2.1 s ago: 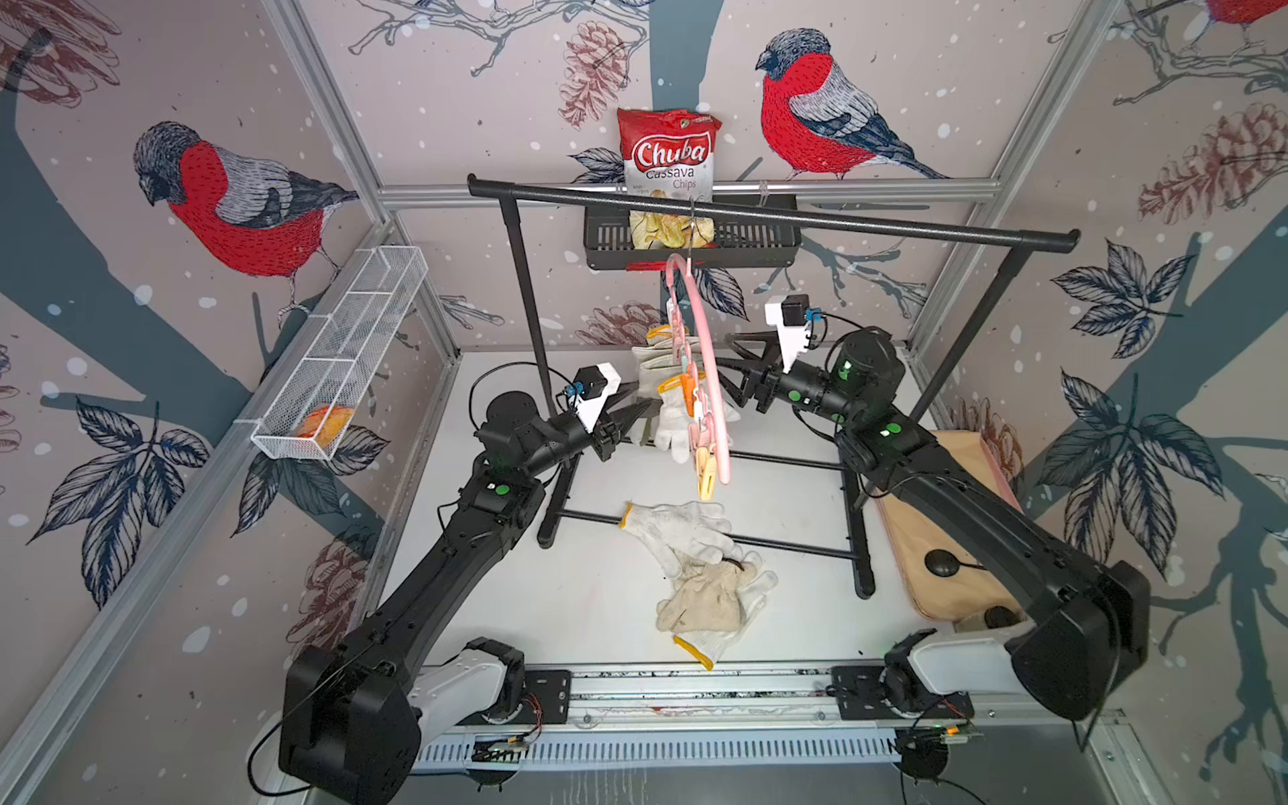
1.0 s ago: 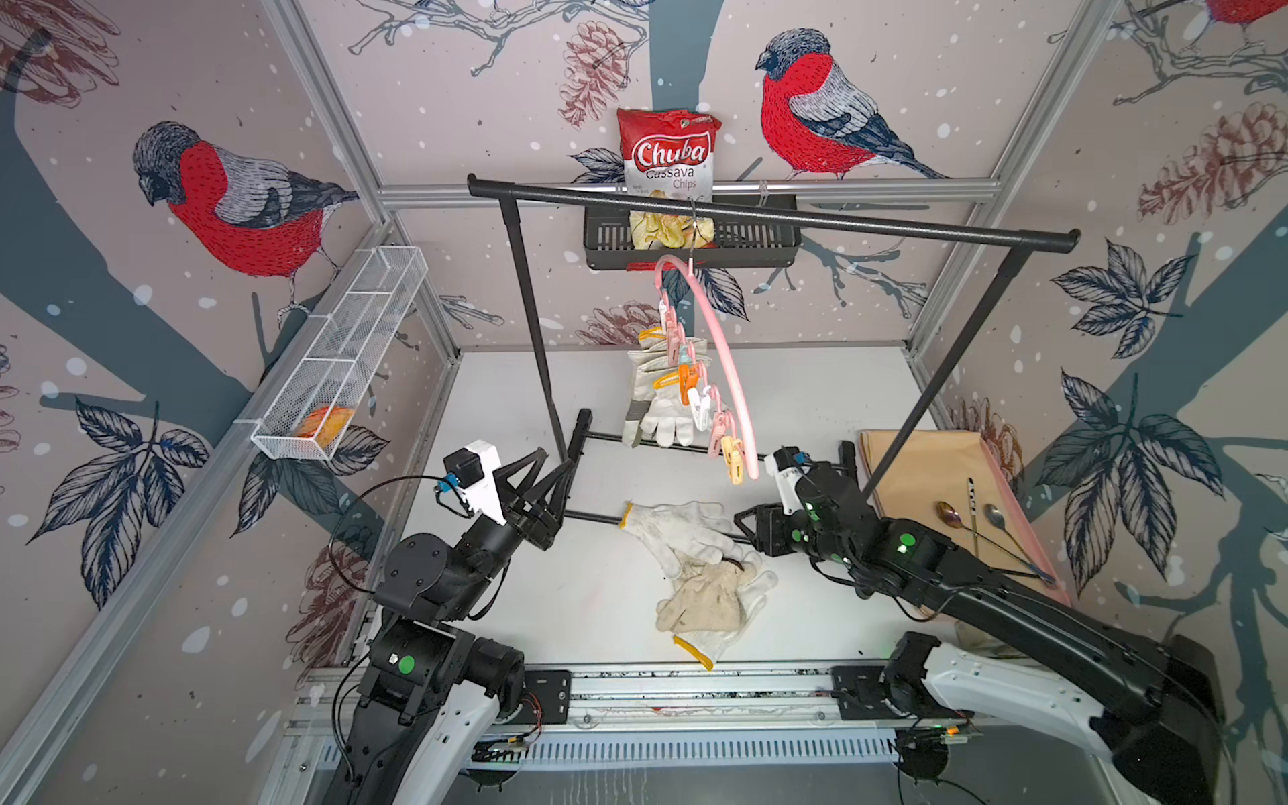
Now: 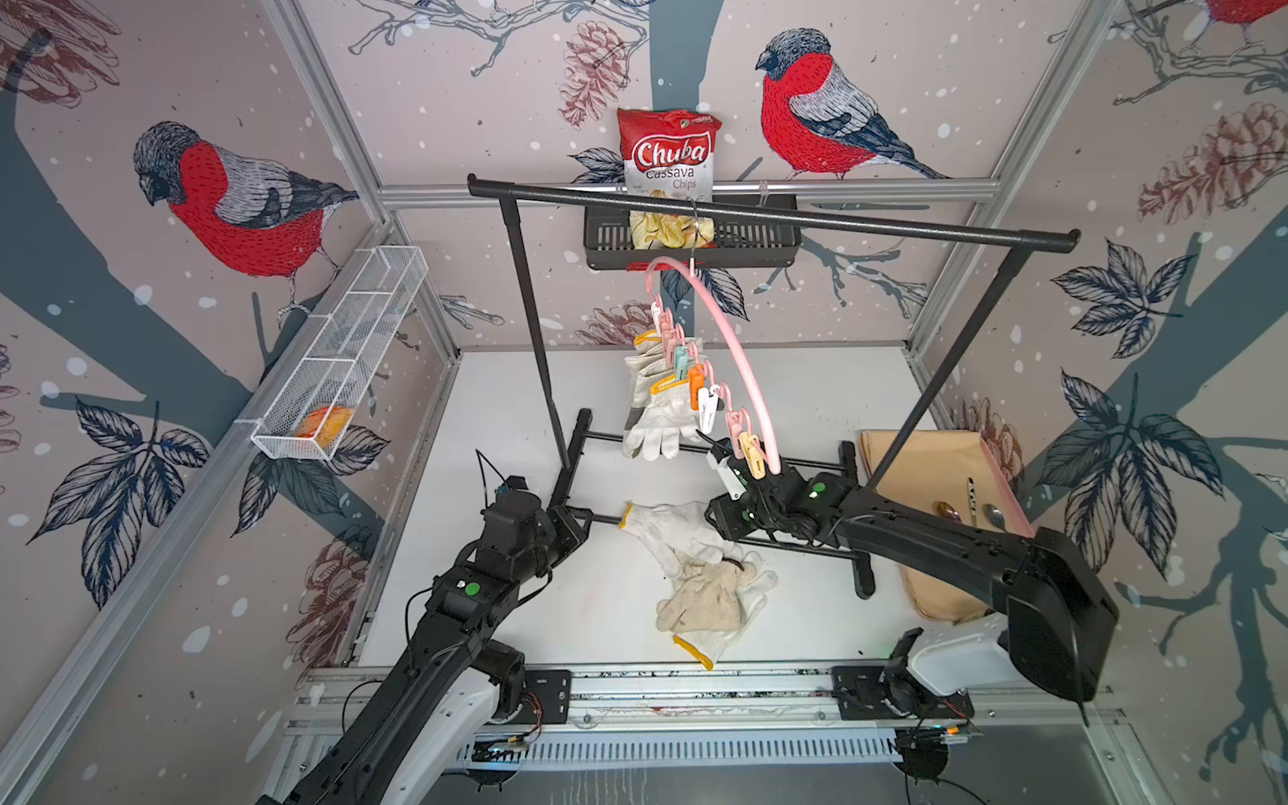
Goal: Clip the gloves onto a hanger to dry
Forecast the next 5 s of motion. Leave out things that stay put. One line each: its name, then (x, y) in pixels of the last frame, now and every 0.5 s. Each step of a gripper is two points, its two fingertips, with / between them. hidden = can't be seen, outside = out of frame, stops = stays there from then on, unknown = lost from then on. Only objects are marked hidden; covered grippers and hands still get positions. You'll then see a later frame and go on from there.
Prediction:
white glove with yellow cuff: (680, 535) (680, 535) (680, 535) (681, 535) (683, 533) (678, 524) (643, 492) (616, 472) (626, 491) (638, 473) (646, 459)
robot's left gripper: (578, 525)/(591, 513) (606, 546)/(618, 530) (613, 539)/(624, 523) (627, 530)/(633, 521) (634, 527)/(634, 526) (639, 502)/(640, 501) (627, 466)/(627, 466) (596, 440)/(597, 440) (597, 473)/(598, 474) (617, 450)/(618, 451) (622, 433)/(623, 434)
robot's right gripper: (707, 516)/(727, 507) (732, 500)/(753, 494) (748, 498)/(771, 493) (747, 499)/(769, 496) (748, 501)/(771, 498) (747, 498)/(769, 495) (753, 478)/(778, 479) (776, 459)/(798, 466) (778, 424)/(796, 429) (774, 396)/(781, 393) (745, 387)/(749, 378)

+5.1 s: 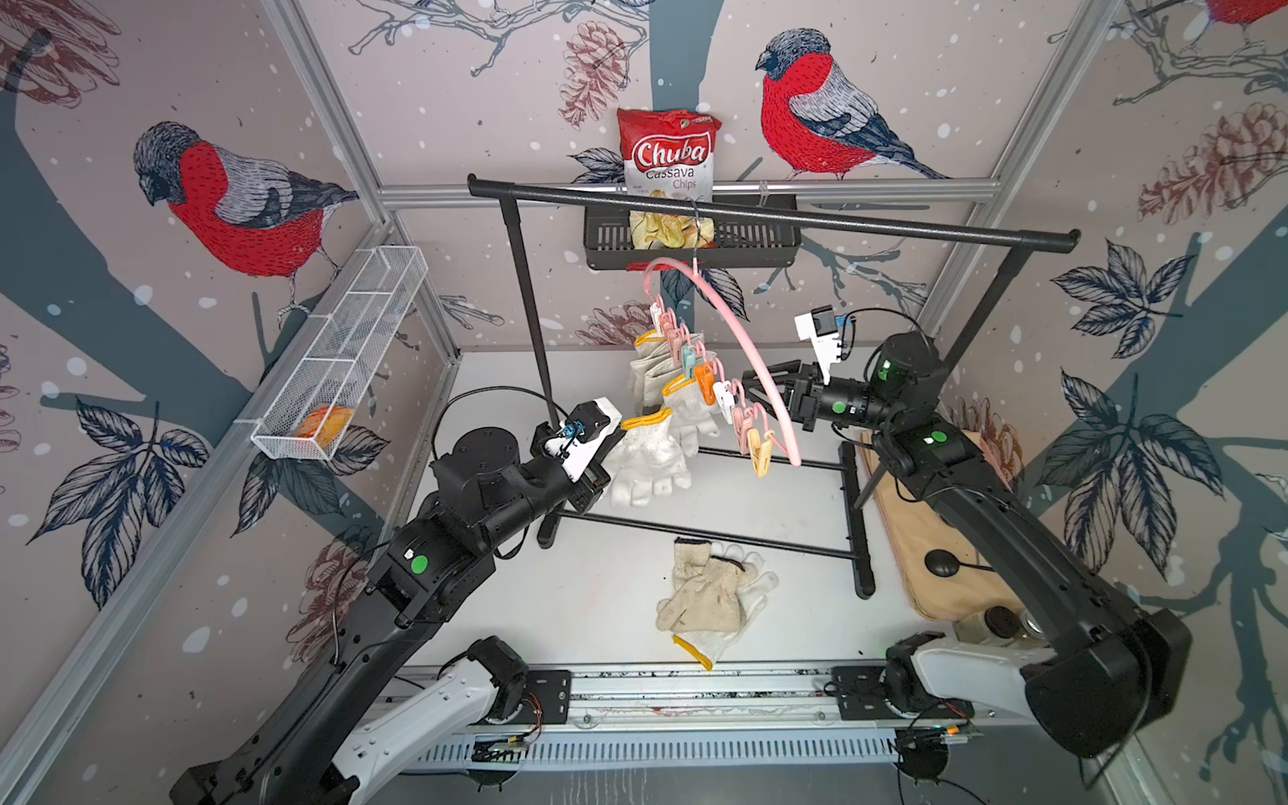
pink clip hanger: (722, 364) (713, 365) (699, 367) (680, 368) (667, 366) stops
white glove with yellow cuff: (648, 457) (648, 437) (648, 423) (653, 417) (661, 414) stops
grey and white work glove: (654, 388) (659, 384) (674, 380) (698, 378) (713, 376) (719, 375) (714, 376) stops
robot's left gripper: (623, 429)/(624, 430) (615, 416)/(616, 417) (620, 400)/(621, 401) (629, 390)/(630, 391) stops
robot's right gripper: (739, 386)/(743, 376) (703, 399)/(710, 387) (695, 410)/(706, 396) (713, 406)/(724, 391) (700, 401)/(710, 390) (681, 399)/(691, 389) (667, 391)/(679, 380) (662, 391)/(676, 380) stops

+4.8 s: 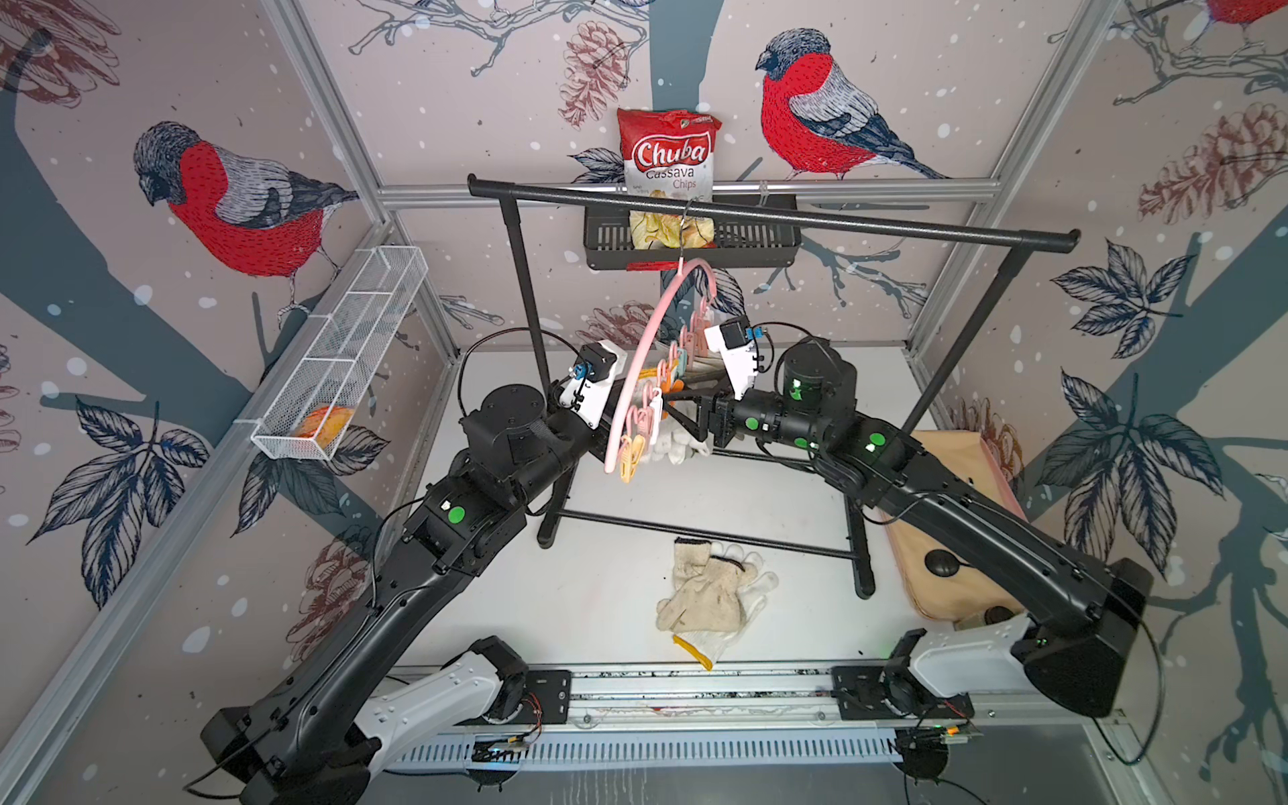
white glove with yellow cuff: (668, 415) (664, 415) (658, 425) (660, 455) (672, 461) (684, 467) (681, 452) (681, 448) (680, 446) (680, 440) (669, 445)
grey and white work glove: (708, 376) (702, 378) (698, 378) (696, 378) (689, 379) (682, 380) (687, 380) stops
robot's left gripper: (633, 381)/(634, 382) (634, 381)/(635, 382) (634, 397)/(635, 398) (645, 449)/(646, 450) (656, 442)/(656, 443) (672, 436)/(673, 437) (672, 424)/(673, 426) (673, 422)/(673, 424) (674, 417)/(675, 418) stops

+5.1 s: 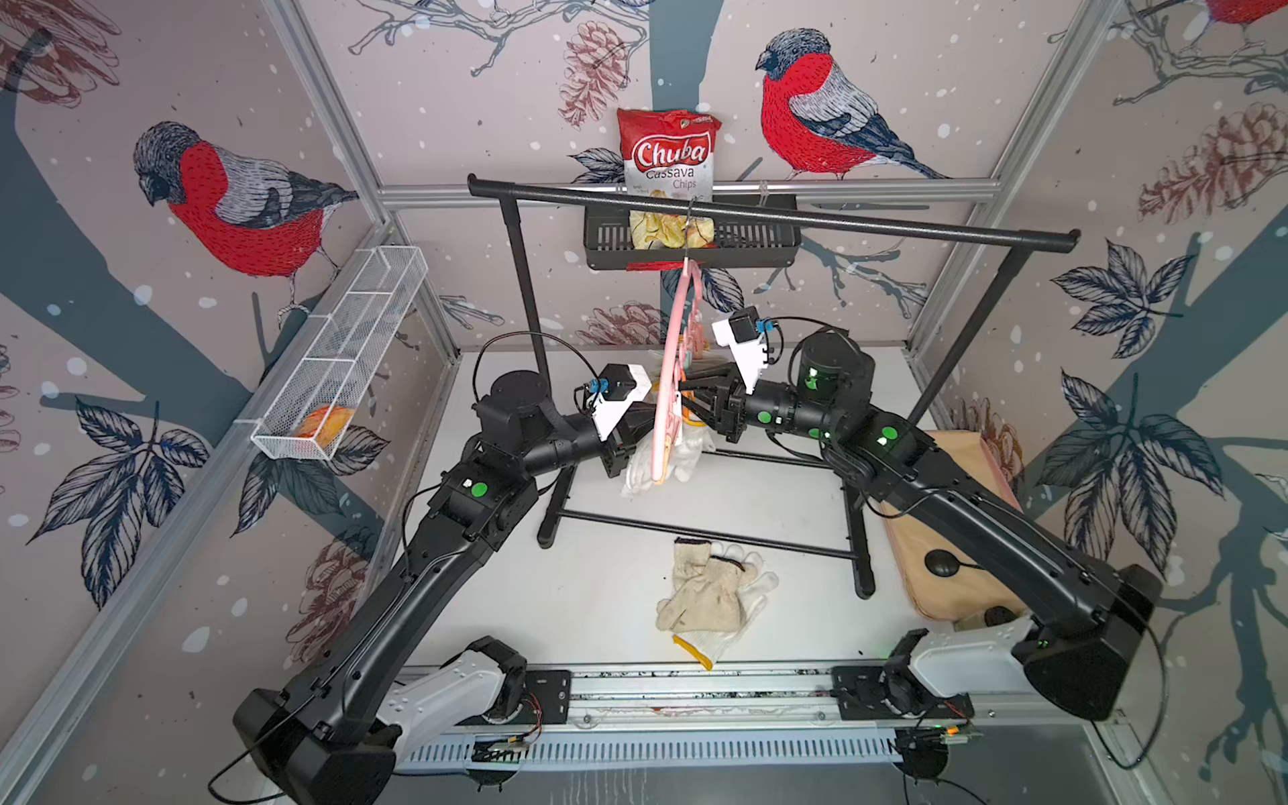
white glove with yellow cuff: (666, 447) (678, 451) (684, 419) (676, 441) (682, 441) (676, 433) (668, 437) (678, 427) (673, 429) stops
beige glove with dark cuff: (700, 590) (700, 590) (700, 590) (700, 590) (700, 590) (700, 590) (700, 590) (700, 590) (706, 574) (704, 558) (694, 562)
grey and white work glove: (696, 380) (702, 380) (712, 376) (712, 380) (714, 394) stops
robot's left gripper: (671, 410)/(672, 411) (668, 411)/(669, 412) (625, 395)/(651, 423) (567, 409)/(614, 442) (594, 488)/(617, 531) (618, 525)/(632, 567) (628, 527)/(642, 569) (627, 523)/(642, 564) (628, 511)/(646, 549) (658, 513)/(668, 537) (665, 524)/(670, 549)
robot's right gripper: (670, 388)/(676, 381) (670, 390)/(686, 371) (695, 391)/(717, 365) (733, 419)/(753, 407) (738, 508)/(757, 506) (728, 565)/(746, 568) (728, 577)/(748, 581) (722, 577)/(736, 579) (729, 556)/(731, 556) (721, 536)/(723, 534) (697, 535)/(699, 533)

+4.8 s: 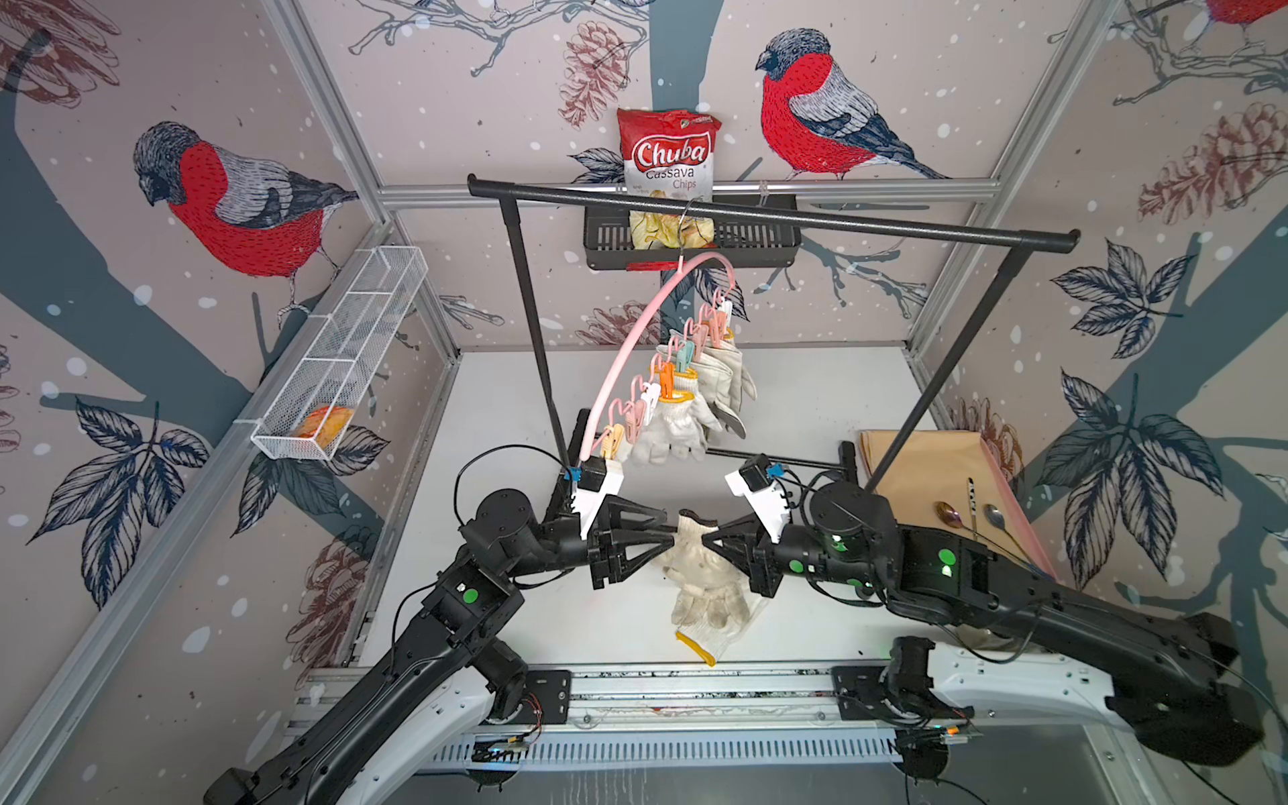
beige glove with dark cuff: (698, 559) (688, 566) (684, 561) (681, 560) (666, 561) (638, 540) (615, 507) (611, 495) stops
robot's left gripper: (667, 517)/(673, 540) (667, 518)/(672, 544) (669, 518)/(674, 542) (673, 525)/(675, 532) (666, 531)/(666, 533) (635, 517)/(636, 517) (609, 481)/(610, 482) stops
robot's right gripper: (704, 539)/(706, 536) (684, 548)/(685, 545) (681, 548)/(683, 545) (681, 548)/(683, 545) (688, 530)/(705, 511) (712, 455)/(727, 450) (657, 430)/(674, 424) (645, 417)/(662, 411) (632, 408)/(650, 402) (623, 397)/(641, 391) (623, 389)/(638, 384)

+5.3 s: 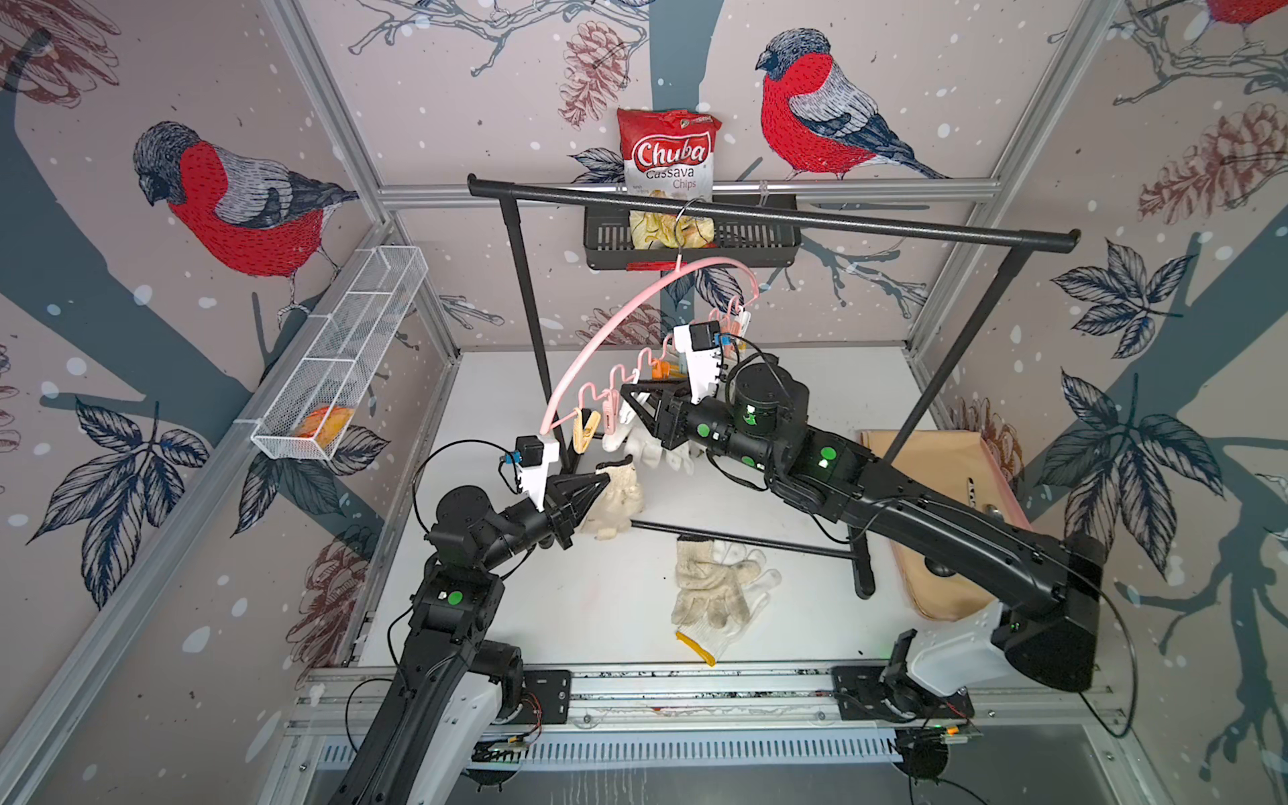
pink clip hanger: (648, 350) (663, 347) (678, 344) stops
white glove with yellow cuff: (660, 425) (670, 427) (680, 429) (685, 430) (691, 431) stops
beige glove with dark cuff: (610, 497) (621, 492) (632, 487) (640, 484) (648, 478) (656, 472) stops
white glove with yellow cuff: (688, 425) (701, 426) (714, 427) (713, 422) (716, 419) (724, 421) (725, 418) (727, 422) (727, 424) (722, 419) (721, 415)
grey and white work glove: (727, 396) (738, 404) (749, 411) stops
robot's left gripper: (606, 476)/(607, 477) (611, 472)/(611, 473) (623, 462)/(624, 463) (631, 464)/(631, 465) (638, 451)/(638, 451) (647, 446)/(647, 447) stops
robot's right gripper: (624, 388)/(636, 384) (630, 382)/(638, 379) (647, 387)/(653, 382) (647, 396)/(651, 391) (654, 394)/(658, 390) (658, 392)/(661, 387) (656, 392)/(659, 388) (658, 391)/(661, 386) (668, 389)/(678, 380) stops

